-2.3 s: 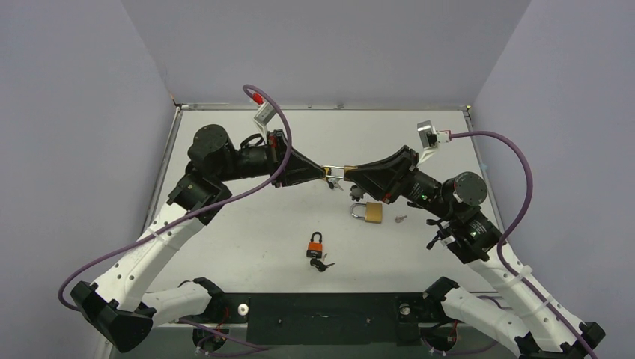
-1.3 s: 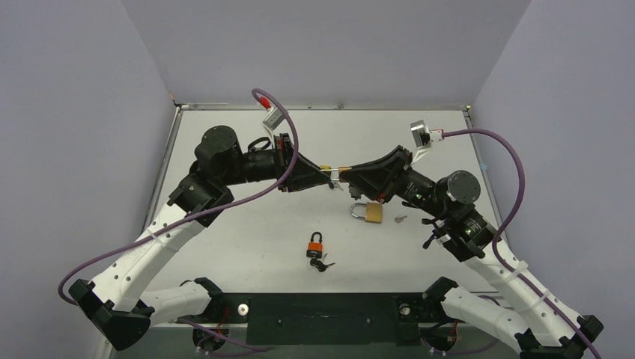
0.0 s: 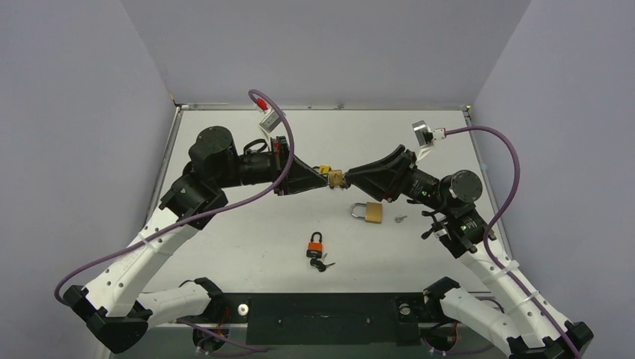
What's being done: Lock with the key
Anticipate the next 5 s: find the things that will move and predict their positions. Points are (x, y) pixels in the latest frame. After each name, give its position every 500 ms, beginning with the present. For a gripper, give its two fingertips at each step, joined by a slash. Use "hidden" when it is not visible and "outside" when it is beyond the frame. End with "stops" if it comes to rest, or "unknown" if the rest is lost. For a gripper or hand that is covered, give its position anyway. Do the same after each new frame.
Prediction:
small brass padlock: (331, 178) (330, 179) (325, 177) (309, 179) (285, 193) (283, 198) (283, 204) stops
small key with grey charm: (350, 184) (346, 189) (348, 185) (343, 184) (318, 197) (308, 198) (299, 199) (290, 204) (285, 216) (283, 221) (283, 221)
robot's left gripper: (327, 181)/(327, 181) (328, 181)/(328, 181) (324, 181)/(324, 181) (307, 171)/(307, 171) (286, 194)/(286, 194) (292, 200)/(292, 200) (278, 205)/(285, 201) (257, 194)/(266, 190) (254, 195)/(264, 191) (254, 201)/(264, 197) (253, 206)/(263, 202)
robot's right gripper: (347, 172)/(348, 169) (344, 176)/(344, 175) (346, 175)/(346, 175) (349, 170)/(349, 170) (316, 184)/(316, 184) (293, 185)/(293, 185) (291, 190)/(291, 190) (279, 194)/(283, 194) (284, 195)/(296, 195) (306, 227)/(326, 226) (303, 248)/(324, 246)

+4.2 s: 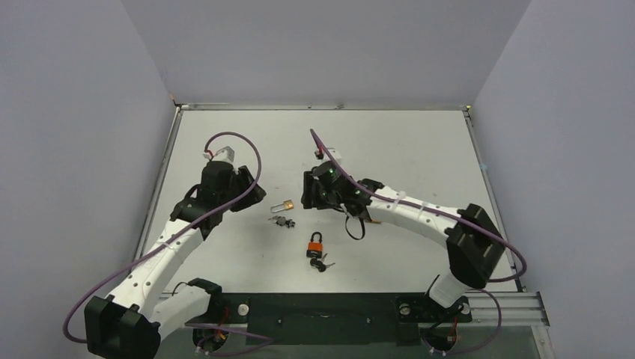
orange padlock: (315, 245) (315, 245) hidden hidden hidden (332, 225) (332, 234) (330, 237) (331, 229) (334, 204) (335, 182)
black-headed keys: (320, 264) (320, 264) (320, 264) (322, 261) (331, 252) (347, 251) (352, 258) (351, 256) (351, 248) (356, 223) (358, 201)
robot's left gripper: (254, 197)/(264, 192) (253, 203)/(263, 199) (254, 206)/(264, 202) (257, 208)/(267, 204) (279, 198)/(289, 199) (308, 205)/(315, 210) (314, 212)/(318, 220) (320, 224)/(321, 233) (325, 233)/(325, 233) (330, 206)/(330, 206) (329, 184)/(329, 185)
robot's right gripper: (301, 199)/(314, 199) (305, 237)/(326, 235) (304, 250)/(321, 248) (305, 246)/(315, 245) (317, 220)/(327, 217) (328, 229)/(335, 223) (330, 242)/(334, 235) (328, 243)/(330, 235) (329, 242)/(331, 233) (336, 212)/(347, 196) (335, 180)/(341, 166)

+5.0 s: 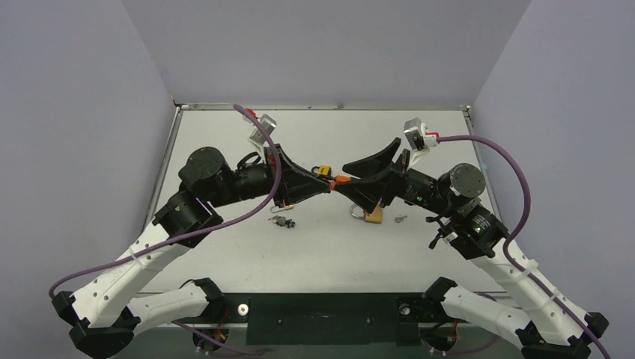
robot's left gripper: (329, 185)/(329, 185) (325, 177)/(325, 177) stops
robot's right gripper: (336, 180)/(341, 166) (339, 178)/(339, 169) (339, 175)/(339, 171) (341, 174)/(341, 170) (343, 178)/(343, 174) (342, 180)/(343, 176) (340, 181)/(340, 178) (336, 179)/(336, 176) (331, 179)/(332, 176) stops

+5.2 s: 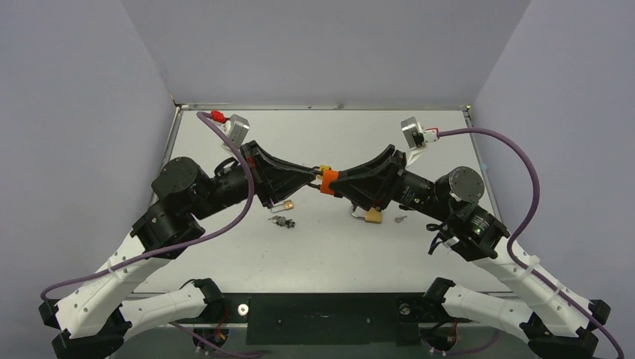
black-headed keys: (354, 202) (350, 205) (347, 208) (343, 211) (336, 212) (336, 210) (341, 207) (345, 204) (347, 205) (349, 207) (354, 215)
robot's left gripper: (320, 176)/(320, 176) (318, 175)/(318, 175) (319, 174)/(319, 174) (319, 174)/(319, 174) (321, 173)/(321, 173) (322, 171)/(322, 171) (323, 167)/(323, 167) (323, 159)/(323, 159) (320, 155)/(320, 155) (320, 161)/(322, 162) (315, 178)/(317, 181)
robot's right gripper: (325, 180)/(326, 176) (319, 185)/(321, 181) (318, 186)/(319, 182) (314, 188)/(316, 184) (311, 191)/(312, 187) (309, 191)/(311, 187) (315, 191)/(317, 185) (325, 187)/(324, 179) (329, 179)/(328, 176) (332, 179)/(333, 177) (333, 197)/(334, 194)

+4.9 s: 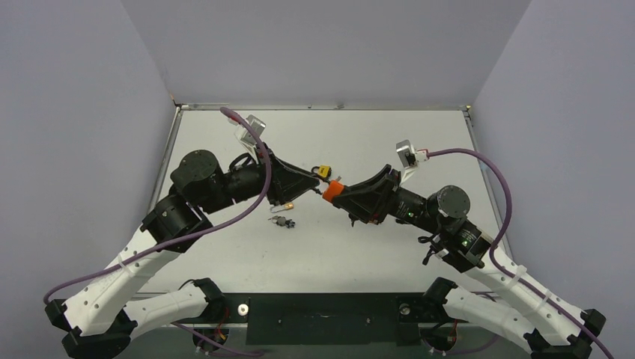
robot's left gripper: (316, 177)/(318, 179) (317, 188)/(319, 190) (319, 195)/(319, 195) (321, 195)/(321, 195) (324, 194)/(324, 194) (326, 193)/(326, 193) (326, 192)/(326, 192) (327, 191)/(327, 191) (328, 189)/(328, 189) (329, 190)/(329, 190) (327, 185)/(327, 185)

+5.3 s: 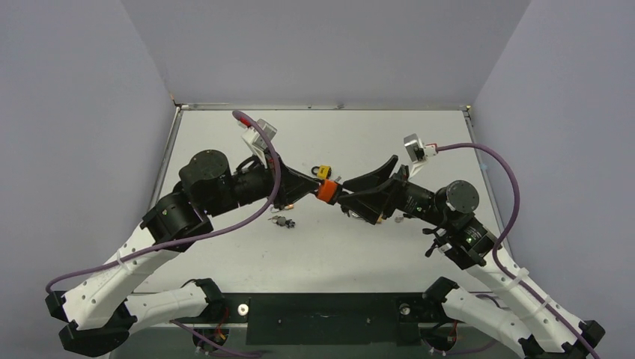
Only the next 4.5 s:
orange padlock: (323, 189) (320, 188) (318, 187) (318, 186) (320, 187) (305, 174) (314, 202) (323, 232) (328, 248) (326, 249)
black-headed keys: (346, 206) (340, 203) (339, 202) (343, 205) (346, 205) (354, 197) (350, 212) (346, 229) (342, 239) (340, 241)
robot's left gripper: (318, 183)/(318, 183) (313, 182)/(313, 182) (311, 180)/(311, 180) (312, 179)/(312, 179) (311, 178)/(311, 178) (297, 166)/(297, 166) (315, 213)/(315, 213) (321, 241)/(321, 241) (321, 243)/(325, 242) (309, 228)/(318, 227)
robot's right gripper: (338, 195)/(341, 183) (340, 192)/(341, 185) (338, 193)/(338, 189) (337, 192)/(337, 190) (340, 192)/(340, 192) (354, 189)/(354, 189) (348, 202)/(348, 202) (344, 227)/(344, 228) (337, 233)/(337, 233) (334, 239)/(337, 239)

